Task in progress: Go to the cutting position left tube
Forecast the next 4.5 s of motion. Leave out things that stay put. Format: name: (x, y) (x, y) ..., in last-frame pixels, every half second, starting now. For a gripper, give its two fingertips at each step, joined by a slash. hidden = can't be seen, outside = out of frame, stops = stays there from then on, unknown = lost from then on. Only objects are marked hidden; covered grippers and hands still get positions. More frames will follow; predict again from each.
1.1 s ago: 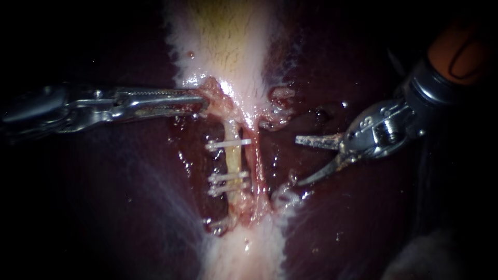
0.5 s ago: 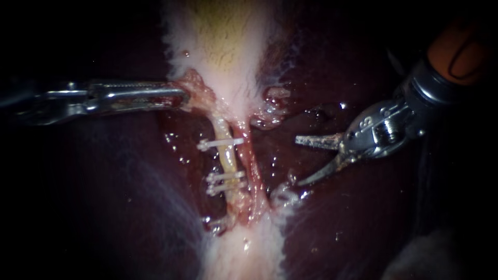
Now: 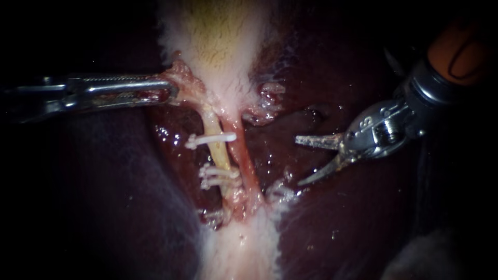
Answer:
yellowish tube with white clips: (220, 157) (220, 157) (220, 157) (220, 157) (219, 157) (217, 157) (213, 159) (203, 163) (193, 166) (188, 165)
red artery tube: (244, 159) (244, 159) (243, 160) (243, 160) (242, 161) (242, 161) (241, 163) (241, 165) (239, 168) (237, 168)
right gripper: (295, 140)/(298, 184) (261, 148)/(259, 194) (236, 154)/(230, 198) (230, 149)/(222, 190) (226, 145)/(216, 184) (219, 141)/(205, 177) (204, 147)/(193, 181) (183, 156)/(176, 191) (162, 163)/(158, 198) (155, 161)/(151, 195)

